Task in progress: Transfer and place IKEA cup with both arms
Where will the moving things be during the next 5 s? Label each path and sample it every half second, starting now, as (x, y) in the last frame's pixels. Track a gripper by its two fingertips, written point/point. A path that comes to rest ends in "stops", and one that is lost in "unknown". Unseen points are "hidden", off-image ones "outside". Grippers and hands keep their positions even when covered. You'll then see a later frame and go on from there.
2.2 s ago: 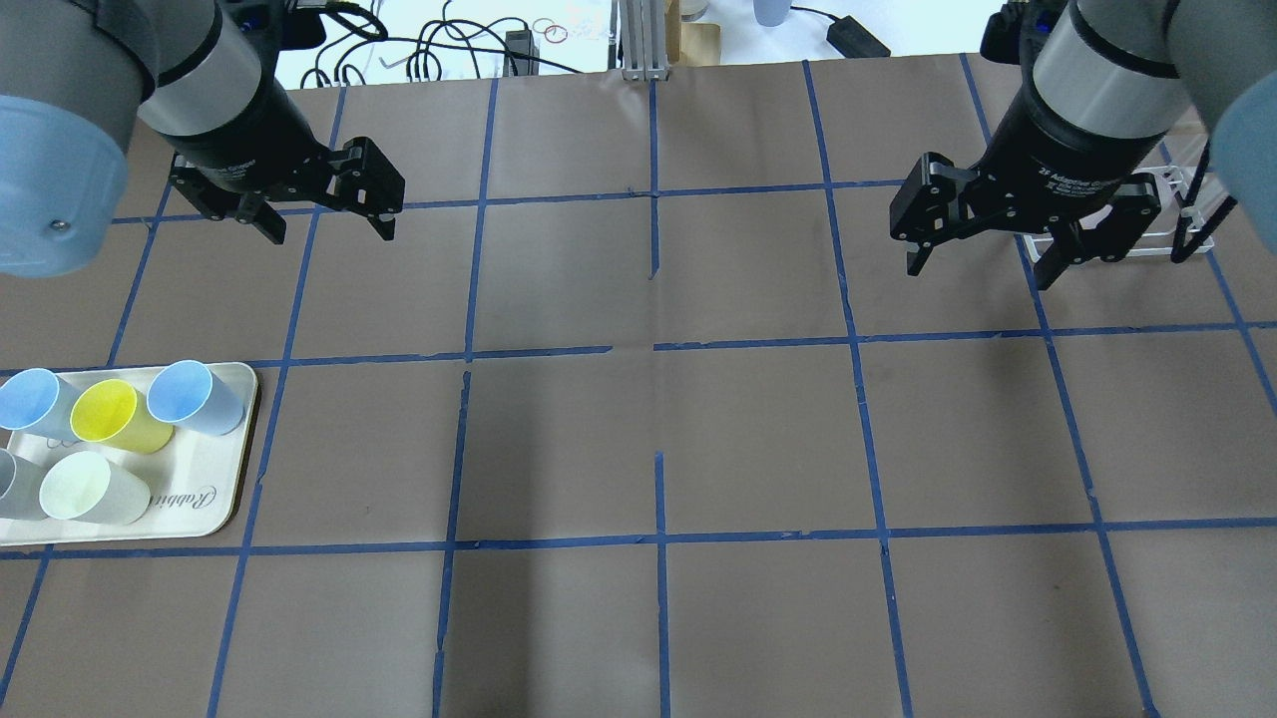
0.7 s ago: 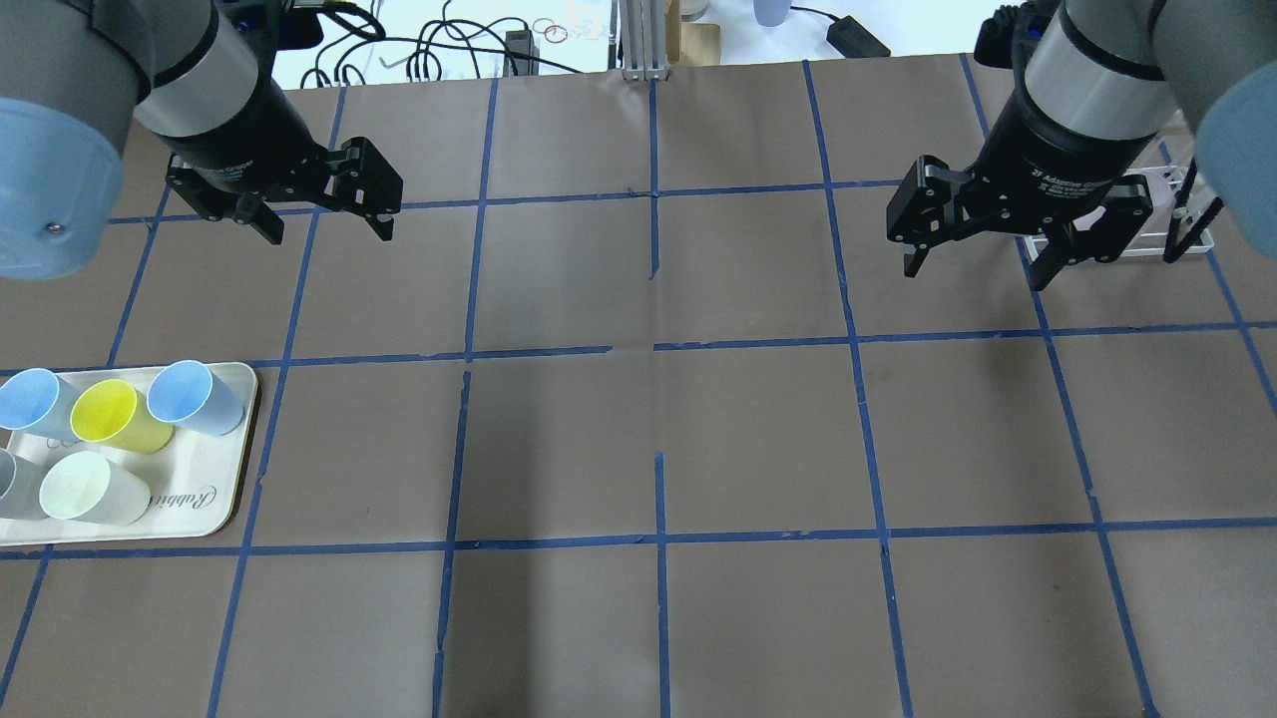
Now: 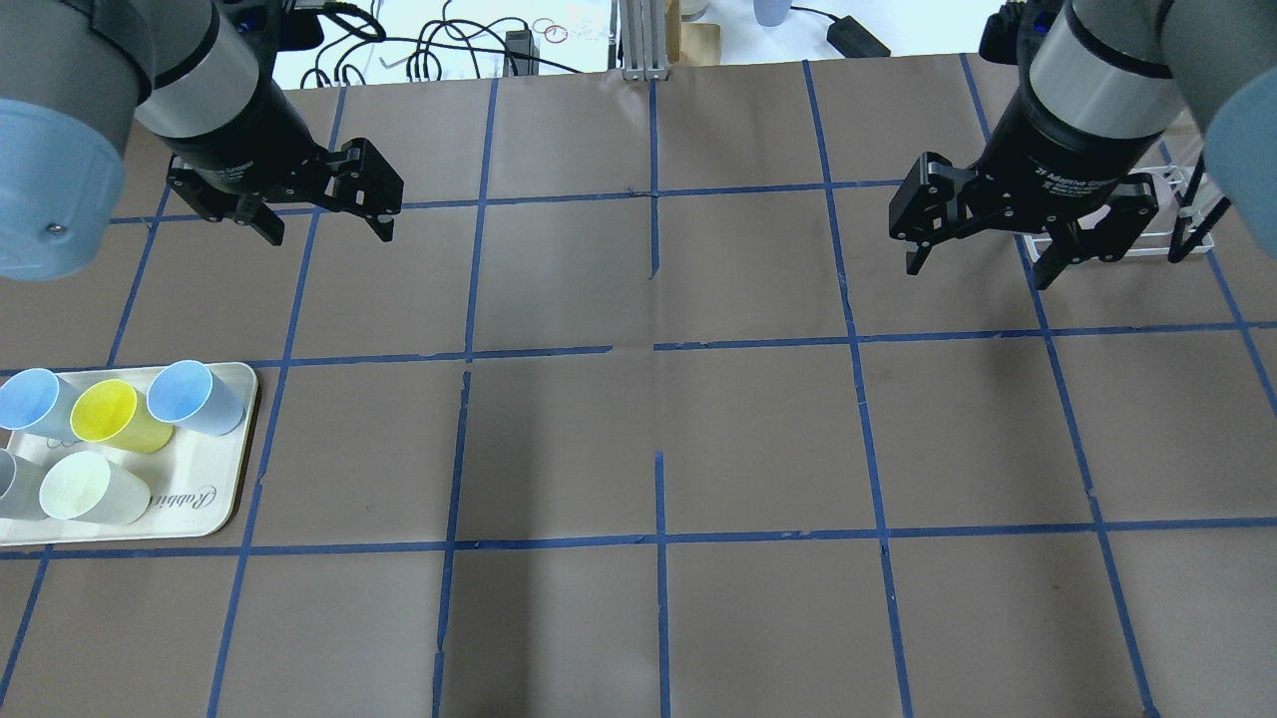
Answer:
robot's right gripper: (918, 266)/(1034, 279) (918, 254)/(1035, 267) (918, 252)/(1034, 264) (941, 247)/(1057, 261) (1014, 232)/(1129, 247) (1076, 209)/(1182, 208) (1117, 201)/(1210, 191) (1146, 203)/(1231, 187) (1136, 203)/(1216, 185) (1116, 204)/(1192, 187) (1111, 204)/(1185, 188)

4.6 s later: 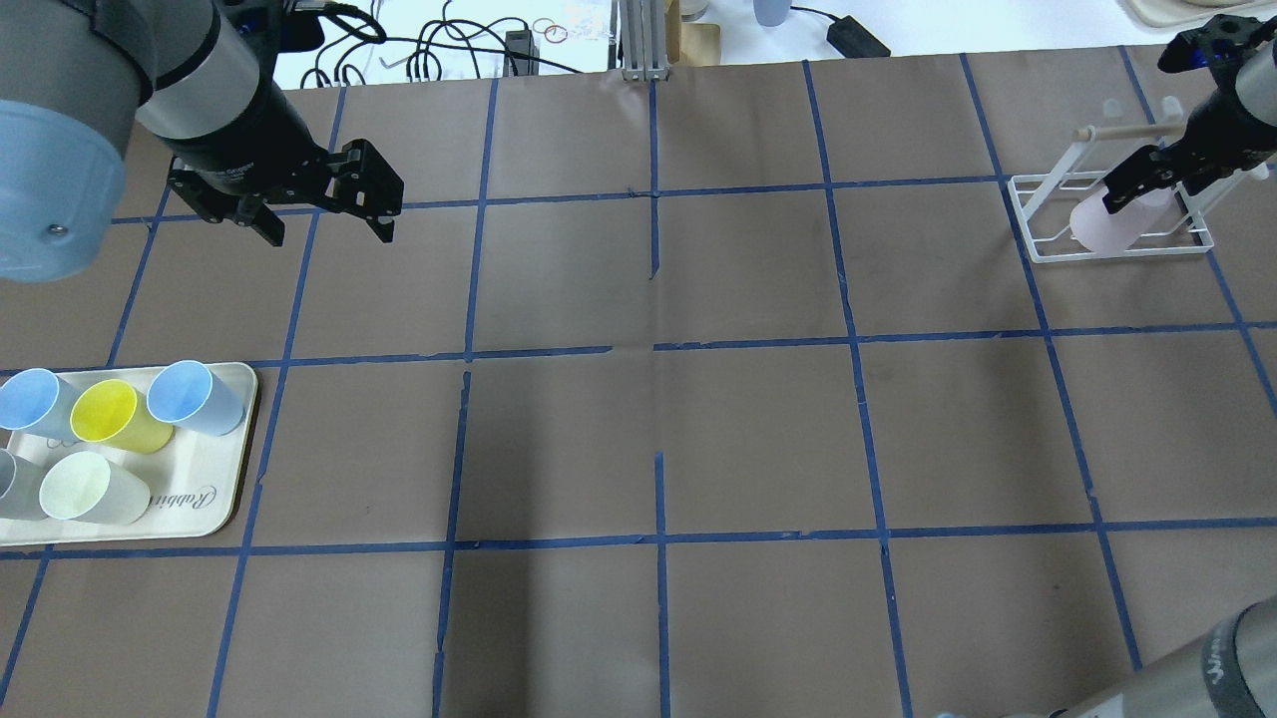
pale pink cup: (1119, 213) (1119, 213) (1119, 213) (1118, 215) (1117, 215) (1117, 215) (1116, 215) (1122, 212) (1146, 197) (1176, 179) (1166, 172)
robot's left gripper: (283, 236)/(383, 231) (283, 236)/(383, 231) (283, 236)/(383, 231) (283, 236)/(383, 231) (283, 236)/(383, 231) (283, 236)/(383, 231) (283, 236)/(383, 231) (283, 236)/(383, 231) (284, 236)/(384, 230) (289, 235)/(388, 232) (311, 246)/(399, 227)
robot's right gripper: (1115, 203)/(1190, 186) (1110, 205)/(1184, 189) (1105, 212)/(1177, 196) (1102, 209)/(1169, 195) (1100, 207)/(1165, 193) (1102, 208)/(1166, 194) (1106, 209)/(1163, 196) (1114, 204)/(1166, 193) (1141, 187)/(1197, 173) (1171, 169)/(1232, 153) (1184, 163)/(1248, 146)

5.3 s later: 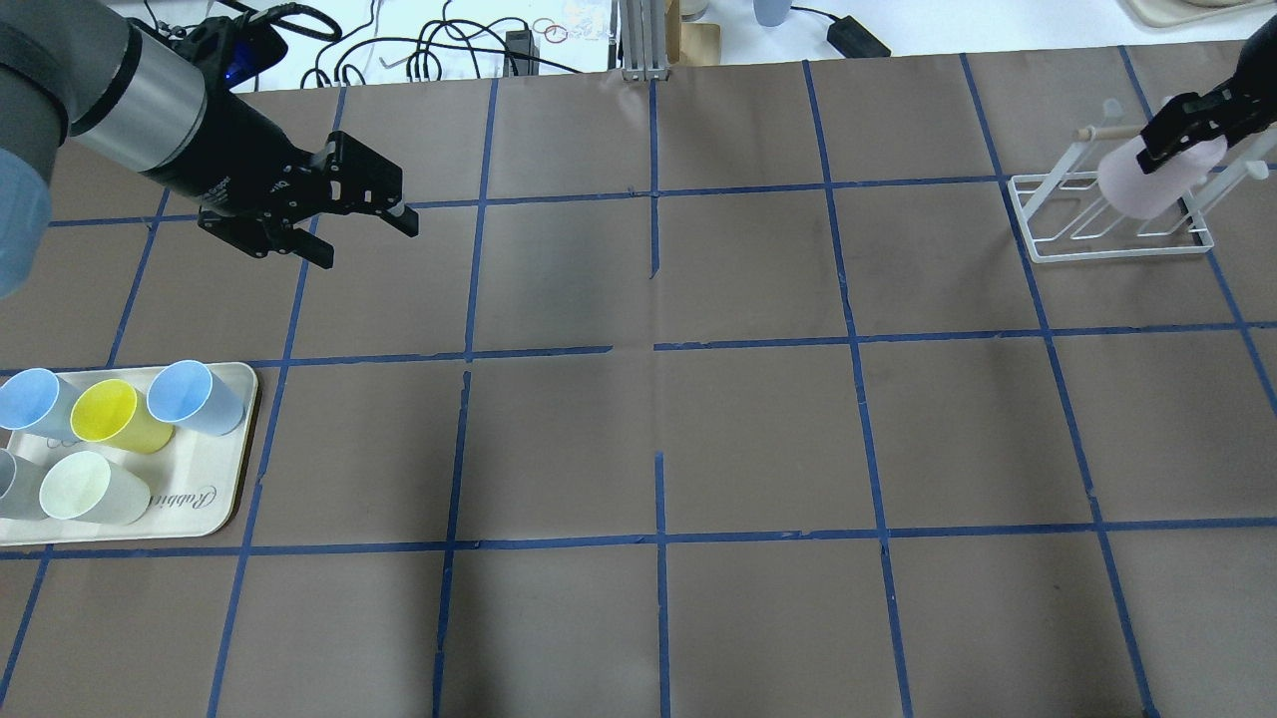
pale pink cup: (1155, 170) (938, 162) (753, 150) (669, 134) (641, 124) (623, 137) (601, 150) (594, 150) (589, 149) (573, 154) (438, 230)
robot's left gripper: (335, 256)/(412, 226) (418, 263)/(475, 212) (472, 236)/(511, 169) (495, 179)/(518, 97) (511, 154)/(528, 68) (547, 158)/(567, 71) (563, 155)/(586, 78) (580, 126)/(585, 110) (577, 115)/(579, 110) (573, 113)/(574, 110) (492, 164)/(494, 162)
robot's right gripper: (1148, 160)/(1209, 144) (929, 152)/(979, 145) (729, 126)/(774, 153) (665, 110)/(690, 164) (657, 95)/(666, 160) (644, 110)/(650, 176) (621, 123)/(630, 188) (611, 121)/(621, 187) (611, 119)/(621, 189) (630, 95)/(642, 190) (746, 46)/(746, 144)

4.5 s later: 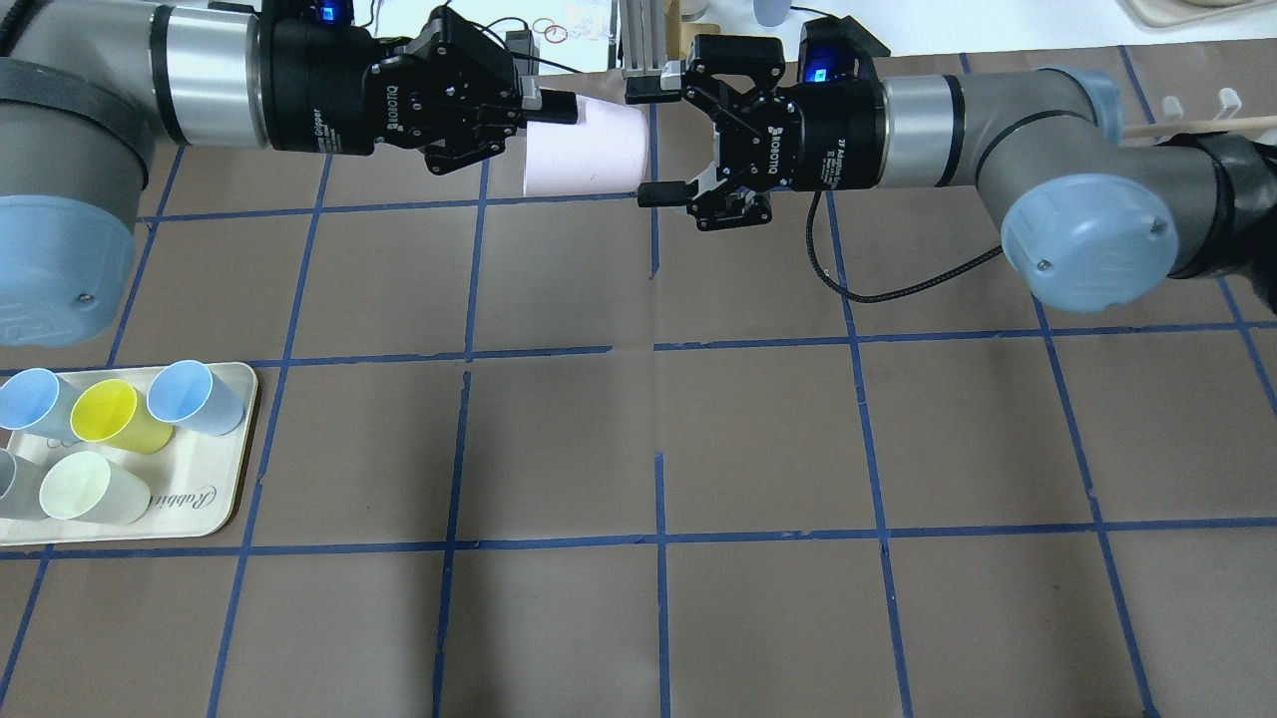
pale pink cup: (585, 148) (449, 224) (314, 300) (237, 368) (176, 433) (132, 479) (136, 476) (145, 476) (163, 479) stops
robot's left gripper: (574, 113)/(576, 109) (502, 155)/(504, 153) (353, 271)/(357, 270) (214, 383)/(218, 384) (153, 450)/(156, 450) (159, 472)/(162, 472) (161, 466)/(165, 466) (166, 467)/(172, 468) (145, 461)/(188, 464) (110, 426)/(192, 429) (147, 342)/(239, 340)
robot's right gripper: (627, 97)/(639, 193) (737, 45)/(737, 143) (802, 117)/(844, 197) (873, 201)/(957, 252) (890, 263)/(1001, 280) (907, 271)/(1024, 284) (929, 267)/(1044, 284) (930, 264)/(1045, 284) (931, 260)/(1046, 280) (931, 273)/(1047, 293) (935, 278)/(1051, 297)

